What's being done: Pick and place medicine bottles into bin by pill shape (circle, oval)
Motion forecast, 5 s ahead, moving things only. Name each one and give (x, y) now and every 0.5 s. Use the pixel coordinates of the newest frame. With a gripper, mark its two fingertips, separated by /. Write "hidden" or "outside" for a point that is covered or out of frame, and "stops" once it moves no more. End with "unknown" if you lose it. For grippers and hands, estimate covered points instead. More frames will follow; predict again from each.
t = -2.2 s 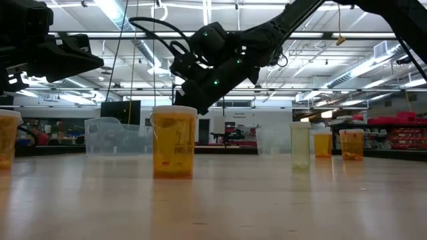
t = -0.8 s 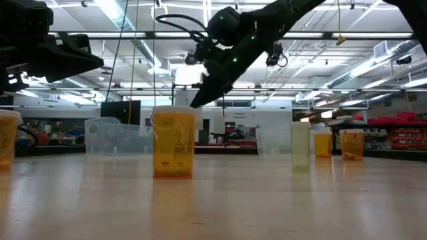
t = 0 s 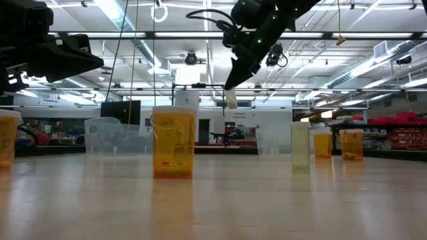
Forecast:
small clear pill vial: (231, 98) (250, 105) (269, 110) (280, 121) (282, 136) (283, 141) (283, 134) (282, 124) (278, 132) (276, 140) (277, 144)
robot's right gripper: (226, 88)/(228, 89) (244, 98)/(247, 97) (264, 103)/(267, 103) (276, 118)/(279, 117) (277, 133)/(281, 131) (280, 140)/(284, 139) (278, 132)/(282, 131) (275, 114)/(280, 115) (271, 123)/(276, 124) (270, 135)/(275, 135) (270, 135)/(277, 136)

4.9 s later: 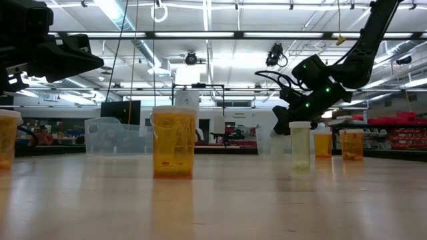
clear pill vial with white cap: (300, 145) (300, 145) (300, 145) (300, 145) (300, 145) (300, 145) (300, 145) (300, 144) (300, 141) (300, 139) (295, 121)
robot's right gripper: (270, 136)/(277, 136) (272, 120)/(280, 121) (269, 104)/(270, 108) (287, 109)/(283, 114) (323, 129)/(315, 134) (323, 126)/(311, 128) (313, 131)/(299, 131) (303, 128)/(290, 128) (301, 128)/(291, 128) (298, 126)/(291, 126) (289, 106)/(283, 106)

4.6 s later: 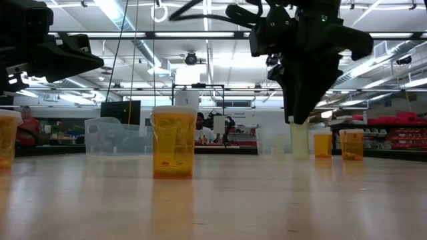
clear pill vial with white cap: (300, 138) (294, 117) (289, 95) (294, 94) (303, 108) (307, 123) (307, 135) (305, 142) stops
robot's right gripper: (299, 122)/(291, 122) (287, 103)/(282, 104) (283, 82)/(282, 81) (289, 86)/(290, 85) (303, 101)/(305, 100) (304, 117)/(307, 116) (305, 133)/(309, 132) (303, 136)/(307, 135) (298, 135)/(302, 134) stops

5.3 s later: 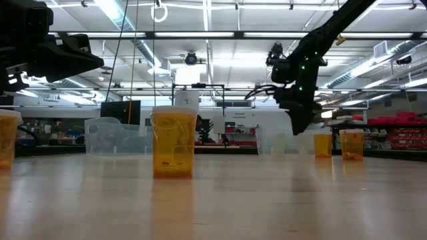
amber pill bottle with white cap: (323, 143) (323, 143) (323, 143) (323, 143) (323, 143) (323, 143) (323, 143) (323, 143) (312, 134) (294, 118) (275, 102)
robot's right gripper: (295, 134)/(300, 134) (285, 133)/(290, 132) (291, 117)/(296, 114) (312, 105)/(318, 104) (324, 121)/(335, 120) (327, 137)/(341, 134) (315, 136)/(330, 135) (314, 135)/(328, 134) (316, 135)/(327, 134) (306, 132)/(316, 133) (274, 94)/(283, 97)

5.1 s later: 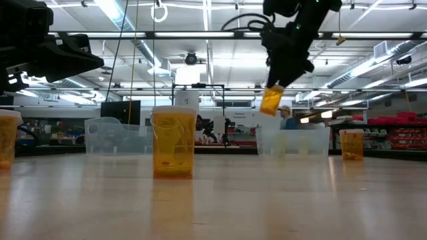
amber pill bottle with white cap: (272, 99) (239, 106) (212, 116) (212, 138) (211, 143) stops
robot's right gripper: (270, 87)/(278, 92) (230, 79)/(238, 82) (208, 107)/(214, 109) (209, 129)/(214, 129) (210, 112)/(216, 113) (237, 97)/(242, 100) (270, 121)/(272, 122) (290, 129)/(291, 128) (314, 113)/(318, 112) (348, 114)/(355, 113) (346, 124)/(354, 124)

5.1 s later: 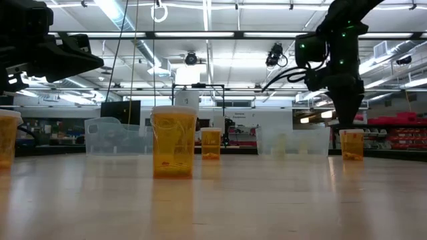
amber pill bottle with white cap: (352, 145) (352, 145) (352, 145) (334, 132) (299, 125) (266, 122) (244, 130) (222, 139) (213, 143) stops
robot's right gripper: (343, 124)/(350, 124) (348, 136)/(356, 134) (347, 138)/(354, 137) (330, 125)/(337, 127) (314, 112)/(319, 115) (258, 108)/(261, 112) (222, 123)/(225, 126) (215, 126)/(219, 129) (213, 108)/(217, 114) (236, 50)/(241, 58) (268, 9)/(271, 23)

